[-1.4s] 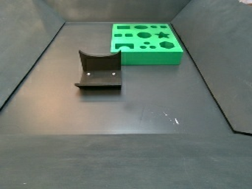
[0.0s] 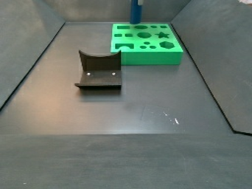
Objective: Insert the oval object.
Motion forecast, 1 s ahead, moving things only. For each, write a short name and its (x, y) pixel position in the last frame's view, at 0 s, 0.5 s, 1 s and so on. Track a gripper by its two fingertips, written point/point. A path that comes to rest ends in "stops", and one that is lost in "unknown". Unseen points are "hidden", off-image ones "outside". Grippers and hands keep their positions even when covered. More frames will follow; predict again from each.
blue oval peg: (136, 8) (139, 10) (141, 12)
robot gripper: (141, 5)/(132, 2) (142, 7)/(137, 4) (141, 9)/(141, 6)

